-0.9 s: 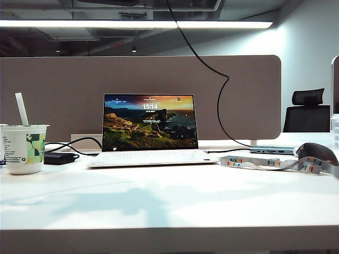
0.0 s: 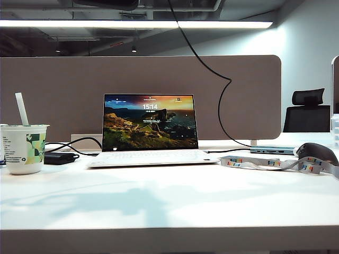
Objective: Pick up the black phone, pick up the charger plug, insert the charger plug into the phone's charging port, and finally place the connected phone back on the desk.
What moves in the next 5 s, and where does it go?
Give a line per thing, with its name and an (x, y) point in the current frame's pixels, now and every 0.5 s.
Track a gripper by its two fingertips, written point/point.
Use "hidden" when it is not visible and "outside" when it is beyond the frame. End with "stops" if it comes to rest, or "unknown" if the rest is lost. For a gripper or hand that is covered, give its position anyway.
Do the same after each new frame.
black phone: (107, 3) (107, 2) (104, 18) (126, 71) (145, 131) (145, 165) (145, 175) (146, 183) stops
black charger plug with cable: hidden hidden hidden (149, 36) (159, 98) (150, 141) (146, 157) (151, 161) stops
robot's left gripper: outside outside (115, 4)/(116, 0) (138, 73)/(140, 69) (161, 151)/(164, 147) (136, 179)/(151, 166) (119, 147)/(150, 127) (75, 13)/(77, 12) outside outside outside

